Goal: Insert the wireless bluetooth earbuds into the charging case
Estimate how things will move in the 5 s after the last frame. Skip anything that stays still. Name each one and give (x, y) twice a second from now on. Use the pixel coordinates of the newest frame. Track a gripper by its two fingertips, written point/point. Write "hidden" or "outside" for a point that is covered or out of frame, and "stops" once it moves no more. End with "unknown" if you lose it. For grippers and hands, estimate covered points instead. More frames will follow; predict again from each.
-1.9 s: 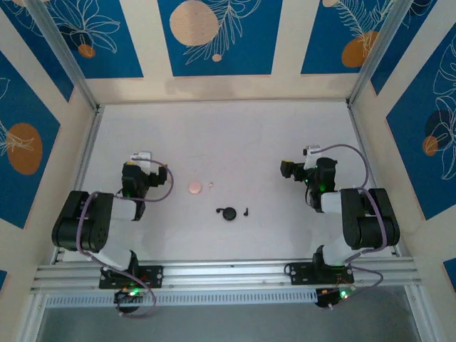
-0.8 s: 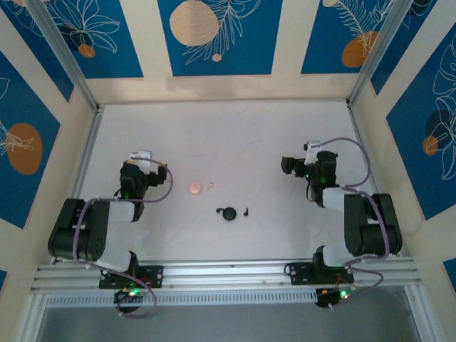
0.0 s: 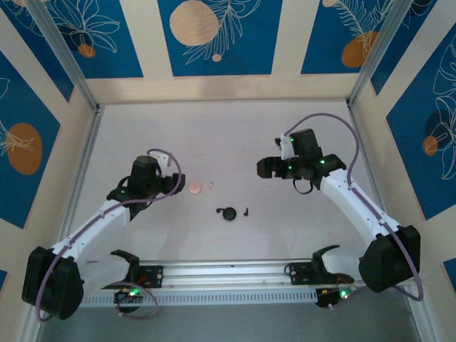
black round charging case: (229, 214) (229, 214) (229, 214) (229, 213) (229, 207) (229, 195) (225, 186) (219, 183) (217, 181) (216, 179) (222, 188)
robot's left gripper: (165, 173)/(181, 176) (163, 184)/(180, 184) (163, 185)/(180, 185) (163, 185)/(180, 185) (163, 186)/(180, 186) (177, 180)/(190, 181) (194, 177)/(204, 181) (203, 180)/(212, 184) (206, 180)/(214, 182) (210, 180)/(213, 181) (219, 188)/(220, 190)
robot's right gripper: (260, 169)/(278, 168) (236, 204)/(249, 199) (223, 213)/(235, 207) (224, 216)/(237, 209) (226, 215)/(236, 210) (227, 198)/(235, 192) (223, 187)/(227, 177) (216, 187)/(217, 175) (211, 186)/(212, 174) (210, 189)/(212, 171) (235, 189)/(237, 169)

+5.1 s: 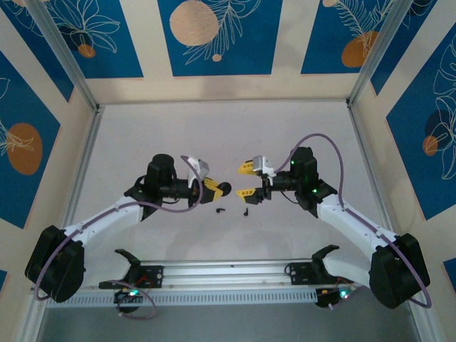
black round charging case: (223, 190) (226, 191) (226, 188) (229, 180) (229, 181) (231, 190) (223, 202) (221, 201) (222, 199) stops
robot's left gripper: (221, 190)/(222, 192) (224, 191)/(224, 194) (223, 189)/(223, 191) (225, 182)/(225, 185) (224, 178)/(224, 189) (215, 183)/(218, 201) (217, 195)/(219, 211) (218, 201)/(219, 205) (220, 197)/(220, 201) (220, 195)/(220, 199) (218, 191)/(219, 203)
robot's right gripper: (236, 192)/(238, 172) (234, 192)/(232, 176) (232, 193)/(230, 178) (231, 187)/(229, 174) (232, 188)/(231, 184) (234, 195)/(234, 190) (226, 205)/(225, 200) (226, 207)/(224, 196) (241, 201)/(240, 185) (229, 200)/(227, 187) (226, 198)/(225, 194)

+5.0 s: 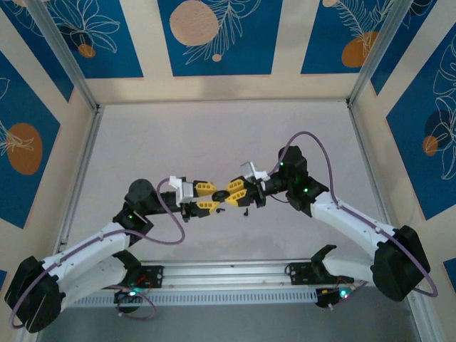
black round charging case: (221, 196) (224, 202) (222, 208) (220, 206) (223, 203) (224, 201) (226, 202) (224, 203) (222, 204) (220, 205) (219, 201)
robot's left gripper: (218, 191)/(219, 203) (214, 192)/(217, 210) (215, 200)/(217, 214) (217, 206)/(217, 210) (219, 203)/(219, 207) (220, 201)/(220, 204) (218, 197)/(220, 213) (218, 201)/(219, 215) (218, 203)/(219, 215) (218, 205)/(219, 211) (218, 202)/(219, 207)
robot's right gripper: (226, 198)/(225, 194) (230, 203)/(229, 199) (226, 209)/(226, 206) (227, 209)/(225, 198) (235, 208)/(233, 194) (228, 205)/(226, 197) (229, 200)/(229, 197) (227, 210)/(227, 206) (224, 208)/(224, 205) (224, 210)/(221, 200) (227, 201)/(225, 189)

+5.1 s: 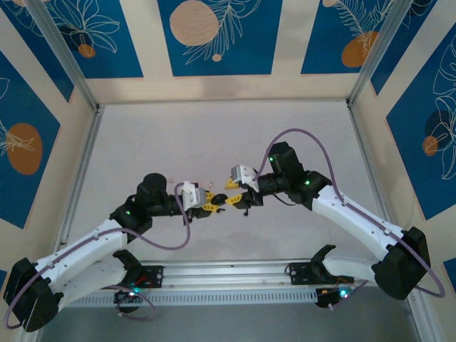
black round charging case: (219, 199) (219, 198) (205, 198) (189, 194) (186, 195) (185, 196) (186, 197) (202, 200) (213, 199) (224, 198) (226, 197)
black earbud: (220, 210) (220, 210) (220, 210) (220, 210) hidden hidden hidden hidden hidden (226, 196) (225, 196)
robot's left gripper: (218, 202)/(219, 206) (218, 202)/(218, 206) (203, 202)/(205, 205) (188, 197)/(191, 199) (186, 200)/(188, 202) (185, 200)/(188, 202) (185, 201)/(188, 203) (202, 204)/(203, 206) (225, 201)/(226, 204) stops
robot's right gripper: (227, 200)/(226, 188) (227, 192)/(228, 181) (233, 198)/(235, 188) (225, 211)/(225, 202) (219, 213)/(217, 204) (219, 212)/(218, 206) (218, 208)/(217, 206) (226, 195)/(226, 194) (232, 187)/(232, 186) (229, 194)/(228, 194) (225, 195)/(225, 194)

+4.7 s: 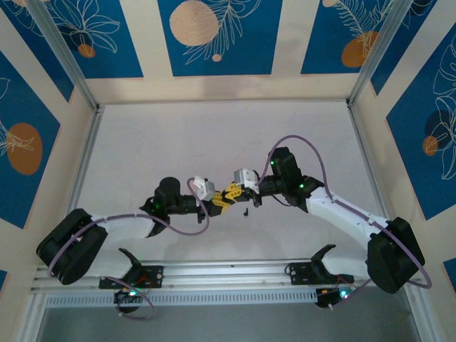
black round charging case: (227, 197) (226, 197) (226, 196) (224, 197) (222, 197) (220, 197) (218, 198) (215, 198) stops
black earbud: (225, 196) (225, 197) (225, 197) (224, 198) (222, 199) (220, 199) (219, 199) (217, 199) (215, 199) hidden hidden
robot's left gripper: (229, 201)/(229, 204) (228, 201)/(228, 204) (228, 200)/(228, 203) (223, 201)/(224, 204) (221, 202)/(222, 205) (220, 201)/(221, 204) (219, 201)/(220, 204) (216, 201)/(217, 204) (211, 202)/(212, 205) stops
robot's right gripper: (227, 194)/(227, 193) (225, 197)/(225, 192) (227, 198)/(226, 190) (235, 193)/(235, 185) (224, 200)/(224, 197) (220, 200)/(221, 197) (217, 201)/(217, 198) (223, 198)/(224, 195) (223, 196)/(224, 194) (216, 197)/(218, 196) (214, 200)/(215, 199)

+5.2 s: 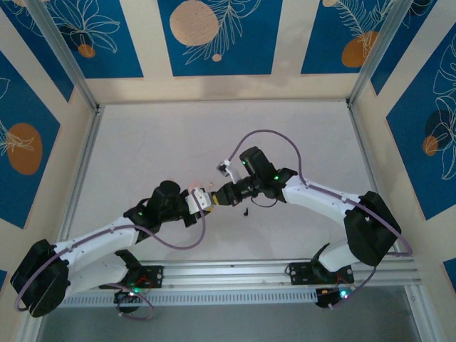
robot's right gripper: (214, 200)/(215, 199) (217, 203)/(218, 203) (214, 197)/(217, 195) (210, 202)/(215, 199) (208, 201)/(214, 199) (211, 198)/(216, 196) (215, 194)/(220, 192) (215, 198)/(217, 197) (214, 202)/(215, 201) (226, 189)/(229, 188) (251, 211)/(257, 212)

